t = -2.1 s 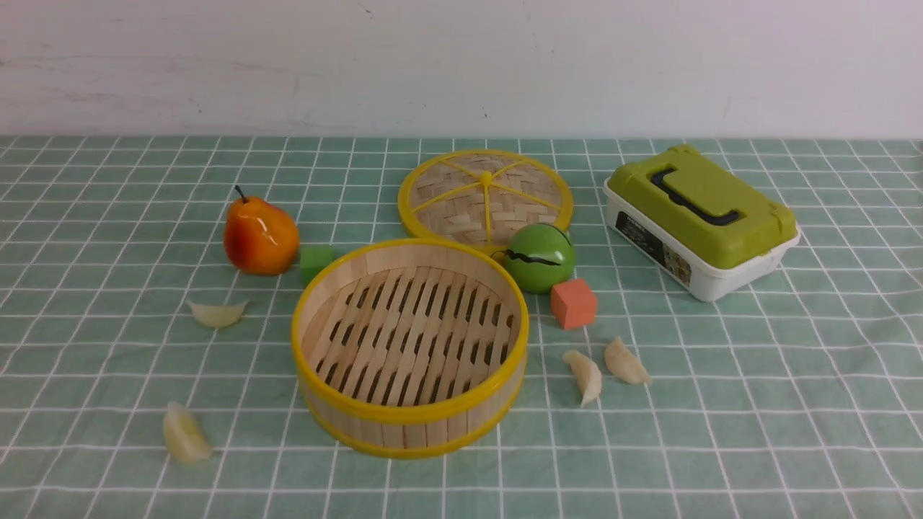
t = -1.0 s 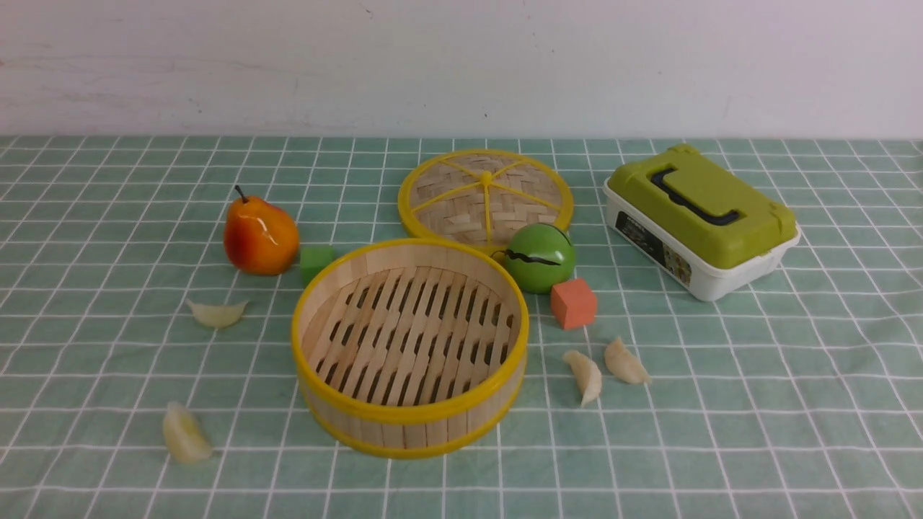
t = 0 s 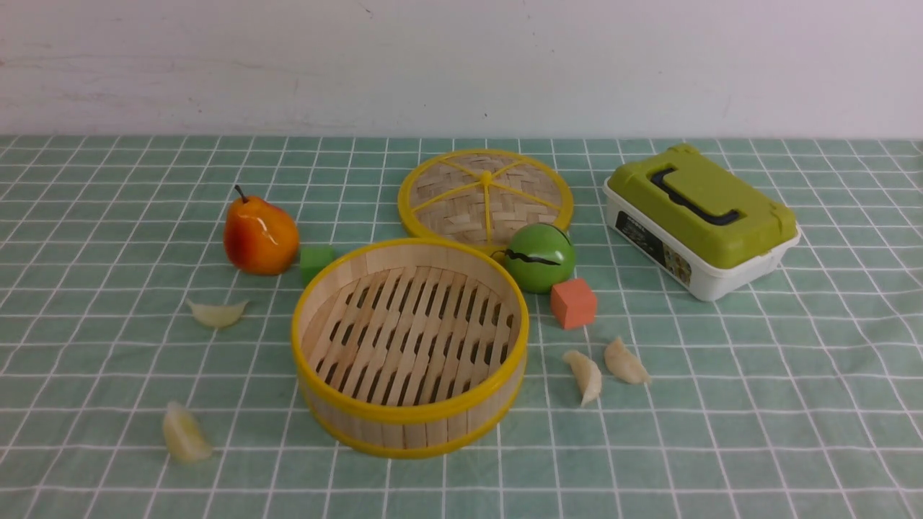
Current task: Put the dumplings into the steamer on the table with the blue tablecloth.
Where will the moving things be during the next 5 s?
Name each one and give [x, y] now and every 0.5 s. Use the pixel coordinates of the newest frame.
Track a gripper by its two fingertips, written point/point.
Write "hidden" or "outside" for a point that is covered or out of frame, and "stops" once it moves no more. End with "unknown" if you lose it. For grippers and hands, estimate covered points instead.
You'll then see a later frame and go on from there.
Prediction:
pale green dumpling: [185, 434] [185, 434] [185, 434] [182, 435] [260, 350] [358, 278] [385, 298] stops
pale green dumpling: [218, 313] [218, 313] [218, 313] [218, 313] [218, 313] [218, 313] [218, 313] [219, 312] [223, 309] [220, 302] [262, 286]
robot's left gripper: outside [45, 321]/[45, 321] [143, 442]/[158, 435] [155, 444]/[200, 426] [183, 348]/[212, 338] [363, 291]/[389, 295] [370, 292]/[409, 295] [223, 173]/[266, 169] [207, 329]/[241, 304] [203, 281]/[240, 254] [194, 294]/[233, 271]
robot's right gripper: outside outside [791, 514]/[792, 513] outside outside outside outside outside outside stops

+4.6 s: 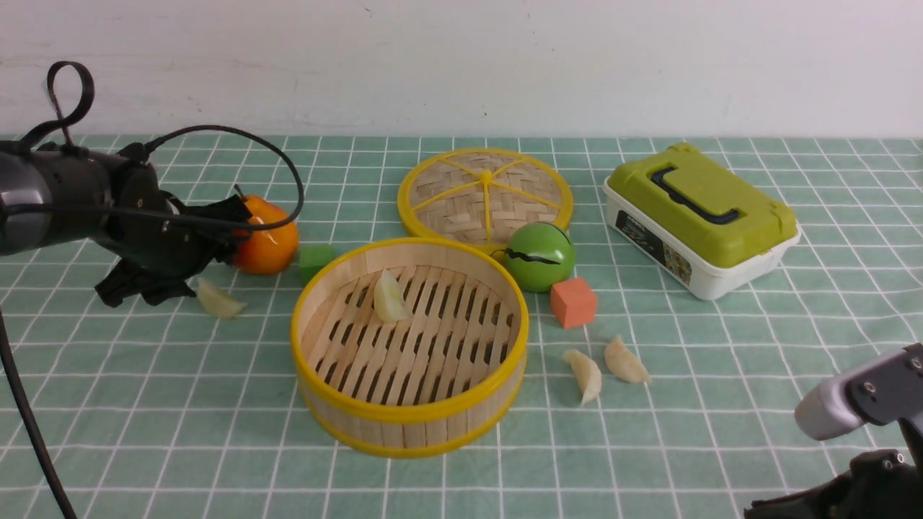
pale green dumpling: [218, 300] [273, 282] [328, 264] [384, 247] [431, 291] [429, 295] [434, 296] [436, 297] [436, 297] [436, 297] hidden
beige dumpling: [584, 375] [584, 375] [584, 375] [584, 375] [584, 375] [584, 375] [584, 375] [584, 375] [588, 377] [581, 332] [471, 341]
robot's left gripper: [194, 282]/[232, 257] [197, 299]/[236, 276] [205, 286]/[224, 278] [365, 222]/[390, 222] [435, 297]/[456, 299] [418, 210]/[448, 214] [169, 135]/[169, 135] outside outside stops
robot's right gripper: outside outside outside outside outside/[758, 518] outside [638, 419]/[671, 409] [578, 361]/[610, 350] [576, 378]/[601, 374] [588, 383]/[609, 379] [402, 315]/[424, 309]

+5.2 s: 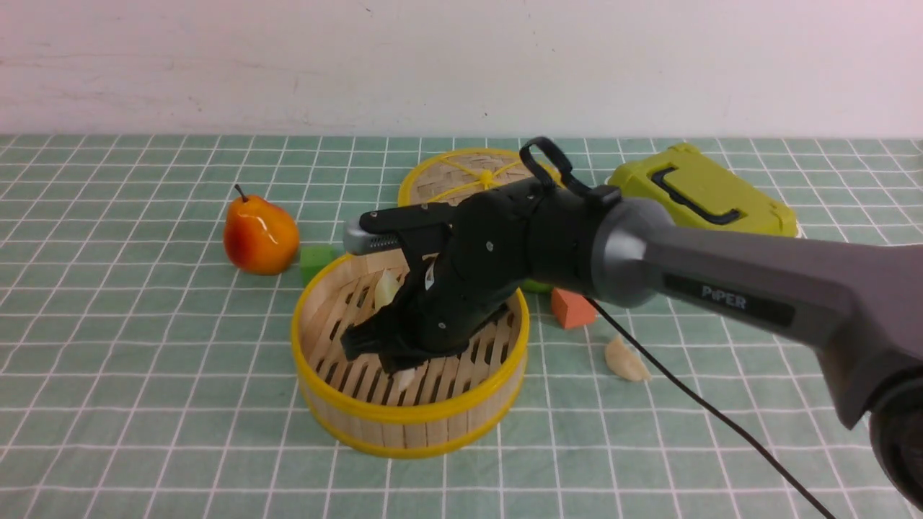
beige dumpling: [625, 362] [625, 362] [626, 363] [584, 329] [503, 293] [462, 335] [446, 352] stops
robot's right gripper: [384, 360]/[407, 354] [447, 278]/[495, 265] [605, 343]/[647, 329] [618, 356]/[637, 349] [433, 327]/[453, 323] [441, 303]/[489, 291] [842, 160]/[842, 160] [848, 430]/[849, 429] [829, 467]/[831, 466] outside outside

